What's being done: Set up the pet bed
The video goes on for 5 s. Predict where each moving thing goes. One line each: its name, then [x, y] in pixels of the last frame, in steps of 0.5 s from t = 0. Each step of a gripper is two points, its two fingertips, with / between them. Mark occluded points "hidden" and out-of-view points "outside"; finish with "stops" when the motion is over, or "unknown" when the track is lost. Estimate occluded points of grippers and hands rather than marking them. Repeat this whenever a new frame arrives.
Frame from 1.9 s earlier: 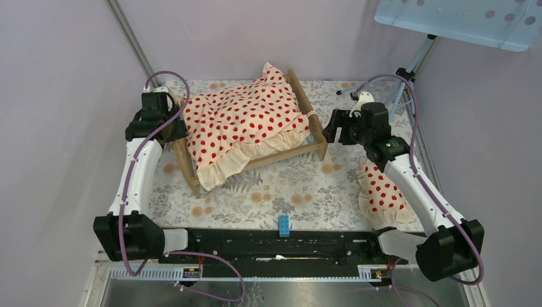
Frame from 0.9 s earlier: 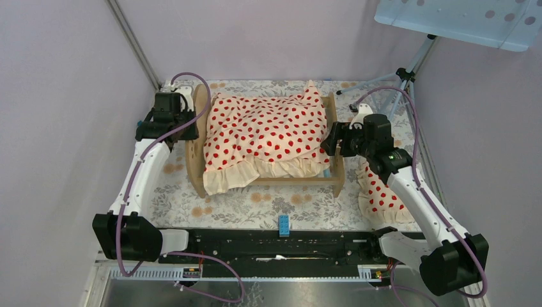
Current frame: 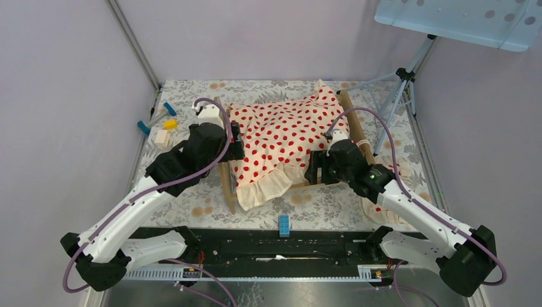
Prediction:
wooden pet bed frame: [294, 150] [288, 148] [267, 142] [263, 141] stops
large red-dotted ruffled cushion: [286, 145] [281, 143] [266, 140] [263, 139] [263, 139] [263, 139] [265, 137] [267, 138] [268, 139] [267, 141] [266, 143]
robot's left gripper: [217, 144]/[242, 143] [201, 140]/[209, 138] [173, 108]/[198, 104] [218, 157]/[238, 158] [207, 175]/[229, 173] [217, 184]/[227, 183] [213, 170]/[213, 170] [193, 151]/[194, 151] [201, 159]/[202, 159] [197, 184]/[214, 179] [235, 162]/[246, 163]
robot's right gripper: [305, 175]/[324, 172] [307, 172]/[326, 170] [304, 168]/[323, 166] [302, 172]/[320, 168] [302, 170]/[323, 169] [310, 173]/[315, 172] [311, 159]/[311, 159] [318, 160]/[318, 160] [325, 166]/[325, 166] [330, 180]/[344, 181] [291, 175]/[307, 170]

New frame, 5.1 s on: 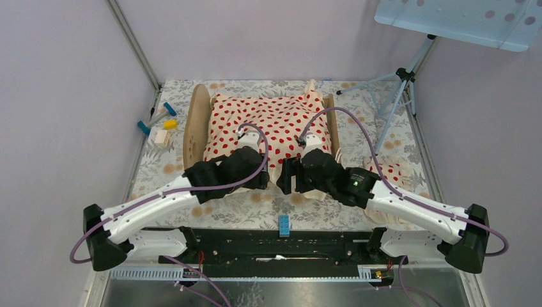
robot's left gripper: [254, 174]/[267, 176] [249, 170]/[266, 171] [254, 173]/[258, 174] [249, 169]/[249, 169] [252, 180]/[252, 180] [235, 189]/[248, 192] [275, 155]/[287, 161] [290, 162]/[300, 168] [290, 165]/[299, 171] [290, 168]/[299, 174] [290, 171]/[299, 176]
robot's right gripper: [278, 182]/[297, 177] [281, 179]/[294, 177] [291, 180]/[291, 180] [292, 177]/[292, 177] [292, 183]/[293, 182] [304, 181]/[319, 178] [349, 155]/[368, 162] [338, 155]/[345, 159] [341, 157]/[342, 158] [344, 165]/[344, 165] [343, 188]/[343, 188]

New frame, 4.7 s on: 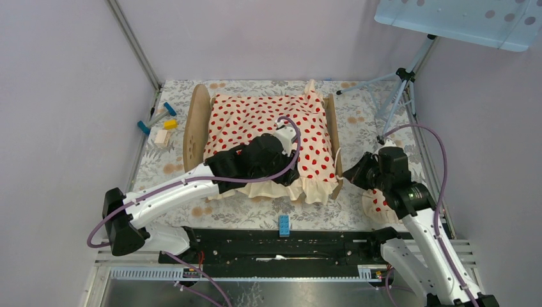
robot's left gripper: [290, 170]/[299, 175] [291, 172]/[300, 177] [299, 165]/[308, 170] [330, 158]/[340, 165] [333, 145]/[345, 153] [335, 152]/[344, 157] [338, 150]/[338, 150] [333, 153]/[333, 154] [317, 157]/[318, 157] [310, 152]/[310, 152] [306, 153]/[306, 153]
robot's right gripper: [344, 174]/[344, 174] [343, 196]/[347, 198] [349, 179]/[360, 184] [352, 171]/[364, 176] [353, 172]/[365, 177] [353, 172]/[365, 177] [352, 173]/[364, 178] [351, 174]/[364, 180] stops

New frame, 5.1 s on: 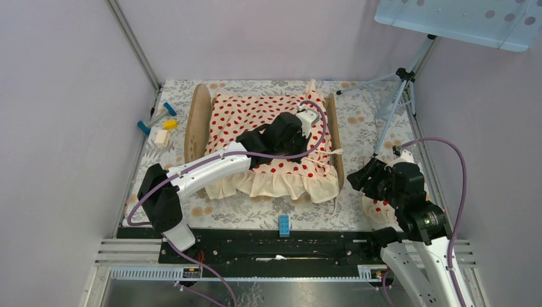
robot's left gripper: [306, 153]/[306, 153] [305, 154]/[305, 154] [305, 155]/[305, 156] [305, 155]/[305, 155] [317, 144]/[317, 144] [323, 152]/[323, 152] [330, 157]/[331, 158] [321, 145]/[335, 156] [309, 135]/[325, 144] [311, 144]/[312, 145] [304, 141]/[305, 142]
robot's right gripper: [348, 176]/[361, 182] [348, 176]/[360, 182] [347, 176]/[361, 182] [347, 176]/[361, 182] [347, 176]/[361, 182] [347, 176]/[362, 182] [347, 176]/[362, 182] [347, 176]/[362, 182] [347, 176]/[362, 182] [347, 176]/[362, 182] [342, 167]/[358, 172]

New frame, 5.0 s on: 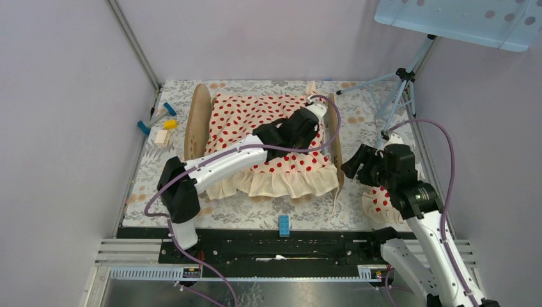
robot's left gripper: [304, 141]/[305, 141] [301, 133]/[301, 134] [310, 137]/[310, 138] [315, 144]/[316, 144] stops
robot's right gripper: [342, 166]/[357, 171] [337, 157]/[351, 160] [340, 156]/[355, 159] [336, 159]/[340, 159] [314, 174]/[317, 174] [307, 175]/[314, 174] [323, 153]/[336, 154] [326, 155]/[335, 159] [325, 157]/[326, 157] [332, 156]/[332, 156] [343, 144]/[343, 144]

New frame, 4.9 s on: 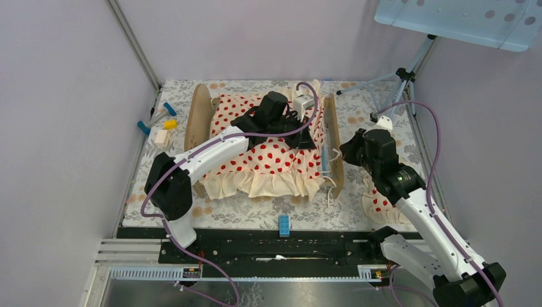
robot's left gripper: [315, 146]/[316, 146] [313, 149]/[313, 149] [313, 149]/[314, 149] [314, 148]/[314, 149] [316, 148]/[316, 148] [317, 149]/[323, 152] [315, 131]/[334, 139] [323, 154]/[344, 161] [311, 166]/[326, 170] [294, 154]/[312, 157] [274, 148]/[292, 148]
robot's right gripper: [342, 146]/[342, 146] [347, 138]/[347, 138] [339, 139]/[339, 139] [334, 139]/[338, 140] [334, 137]/[344, 138] [341, 149]/[355, 152] [352, 157]/[369, 164] [384, 150]/[401, 160] [381, 154]/[397, 163] [332, 175]/[343, 175] [321, 174]/[330, 174]

